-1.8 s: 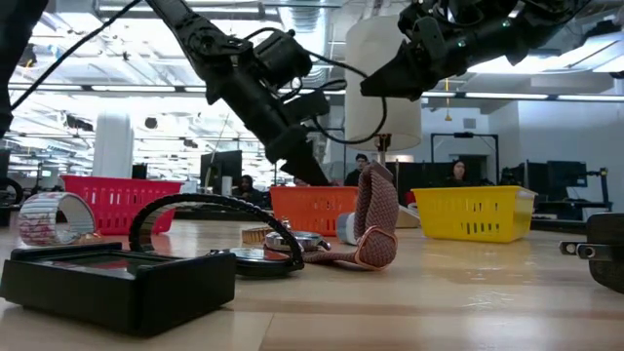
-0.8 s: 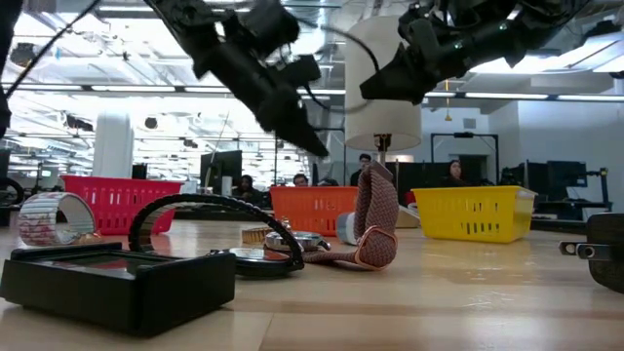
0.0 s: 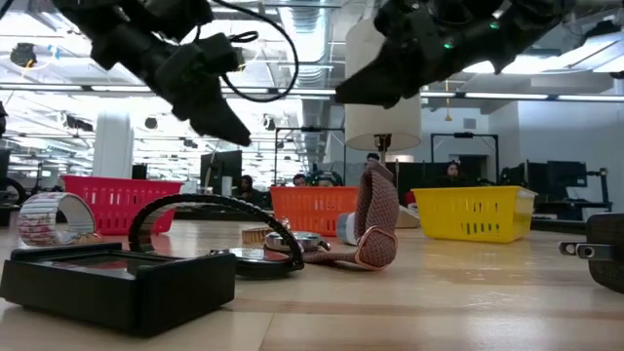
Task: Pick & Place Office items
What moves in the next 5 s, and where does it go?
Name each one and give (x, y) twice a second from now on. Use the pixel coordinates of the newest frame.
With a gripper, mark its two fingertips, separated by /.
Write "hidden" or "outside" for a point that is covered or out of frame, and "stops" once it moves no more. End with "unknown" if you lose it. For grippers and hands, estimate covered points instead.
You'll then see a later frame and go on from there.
watch with pink woven strap: (353, 230) (353, 230) (353, 230) (353, 230) (353, 230) (356, 229) (359, 219) (403, 176) (449, 144) (461, 120) (445, 121)
yellow basket: (474, 213) (474, 213) (474, 213) (474, 213) (474, 213) (474, 213) (474, 213) (474, 213) (476, 212) (482, 200) (481, 202)
robot's left gripper: (251, 144)/(250, 138) (244, 145)/(239, 138) (236, 126)/(225, 117) (230, 120)/(218, 107) (230, 119)/(218, 107) (230, 119)/(218, 107) (230, 120)/(219, 106) (230, 120)/(219, 106) (231, 118)/(220, 105) (235, 118)/(225, 105) (236, 116)/(227, 104)
robot's right gripper: (333, 91)/(331, 97) (314, 98)/(306, 109) (304, 68)/(291, 87) (332, 52)/(311, 75) (360, 136)/(336, 151) (389, 183)/(364, 192) (374, 179)/(364, 184) (407, 96)/(406, 97) (450, 59)/(450, 59) (467, 46)/(467, 46) (448, 52)/(448, 53)

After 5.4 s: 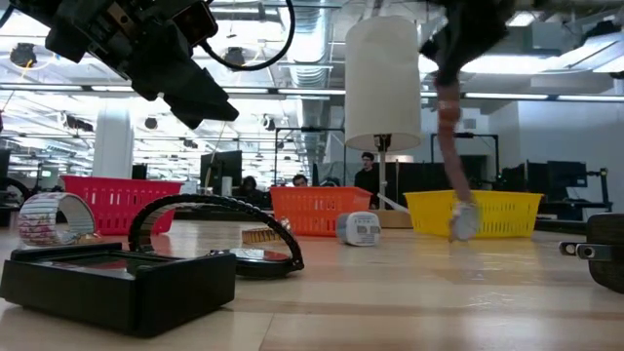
watch with pink woven strap: (456, 159) (468, 85) (454, 151) (461, 174) hidden hidden hidden hidden hidden hidden hidden
robot's left gripper: (236, 116)/(227, 103) (237, 115)/(227, 102) (237, 113)/(228, 100) (238, 114)/(229, 100) (238, 112)/(229, 99) (239, 112)/(229, 99) (238, 110)/(229, 96) (240, 73)/(228, 53) outside (231, 101)/(143, 46) (189, 252)/(77, 253)
robot's right gripper: (437, 83)/(436, 83) (454, 24)/(454, 24) (452, 87)/(452, 87) (451, 127)/(451, 127) (451, 127)/(451, 128) (425, 113)/(424, 117) (412, 92)/(409, 98) (396, 46)/(390, 57) (395, 19)/(386, 36) outside outside/(393, 4)

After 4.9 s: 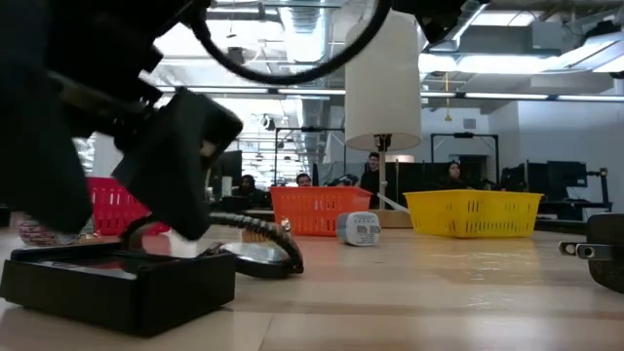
flat black square box: (119, 289) (119, 289) (121, 288) (187, 75) (172, 114) (151, 150) hidden hidden hidden hidden hidden
black metal watch: (213, 246) (208, 251) (202, 253) (192, 241) stops
robot's left gripper: (199, 232)/(96, 225) (163, 299)/(37, 316) (159, 314)/(63, 341) (205, 108)/(156, 81) (196, 105)/(186, 96) (164, 152)/(161, 148) (133, 190)/(134, 190) (143, 187)/(144, 185) (187, 138)/(186, 129) (214, 105)/(211, 92) (216, 102)/(214, 89)
robot's right gripper: outside/(393, 3) outside/(394, 5) outside/(394, 4) outside/(399, 16) outside/(400, 17) (415, 1)/(400, 18) outside/(401, 17) (416, 0)/(401, 18) (415, 0)/(401, 18) (419, 16)/(406, 36) (405, 57)/(403, 74)

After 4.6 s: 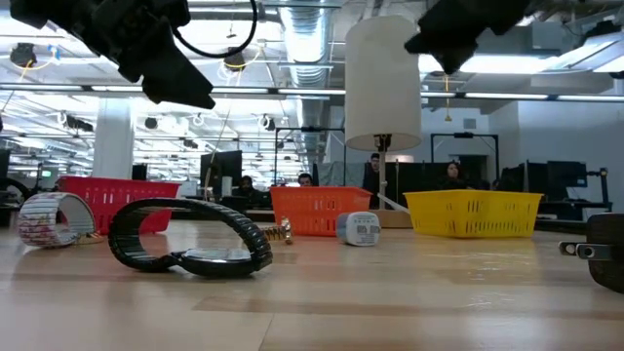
teal and white charger: (358, 228) (358, 228) (358, 228) (358, 228) (358, 228) (358, 228) (358, 228) (351, 228) (333, 227) (316, 227) (305, 226)
robot's left gripper: (214, 105)/(211, 92) (217, 101)/(214, 88) (221, 95)/(219, 81) stops
robot's right gripper: (418, 29)/(407, 49) (396, 65)/(398, 81) (358, 99)/(367, 112) (347, 163)/(363, 170) (350, 164)/(367, 169) (341, 171)/(359, 178) (338, 179)/(368, 187) (340, 216)/(373, 221) (333, 237)/(367, 239) (331, 236)/(357, 238) (294, 163)/(296, 169)

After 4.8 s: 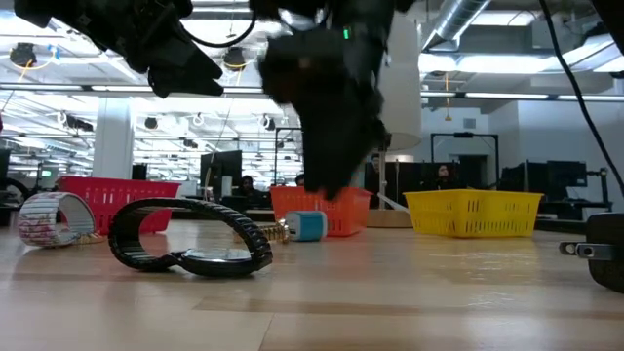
teal and white charger: (305, 226) (305, 226) (305, 226) (325, 226) (422, 227) (519, 227) (585, 227) (601, 228) stops
robot's left gripper: (223, 92)/(221, 78) (223, 92)/(221, 78) (222, 92)/(221, 78) (222, 92)/(221, 78) (222, 92)/(221, 78) (222, 92)/(221, 78) (221, 95)/(219, 82) (222, 93)/(220, 79) (223, 90)/(222, 76) (225, 87)/(224, 71) (229, 80)/(229, 64)
robot's right gripper: (312, 191)/(328, 198) (305, 177)/(291, 175) (297, 184)/(285, 184) (294, 189)/(282, 190) (304, 205)/(290, 205) (377, 152)/(366, 161) (395, 85)/(386, 100) (410, 73)/(398, 90) (433, 77)/(422, 92) (528, 115)/(531, 125) (594, 162)/(616, 160)

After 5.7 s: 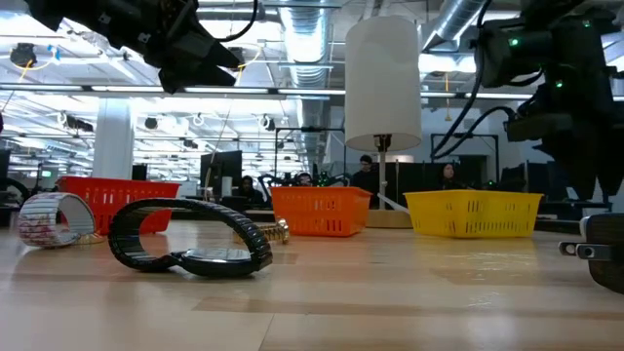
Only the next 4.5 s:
teal and white charger: (600, 228) (600, 228) (600, 228) (599, 228) (598, 228) (598, 228) (598, 228) (590, 225) (558, 183) (424, 118)
robot's right gripper: (587, 201)/(611, 197) (582, 202)/(606, 198) (582, 206)/(606, 202) (590, 222)/(618, 218) (589, 228)/(619, 223) (599, 245)/outside (597, 248)/(620, 239) (600, 245)/(619, 238) (562, 201)/(580, 200) (411, 121)/(424, 133)

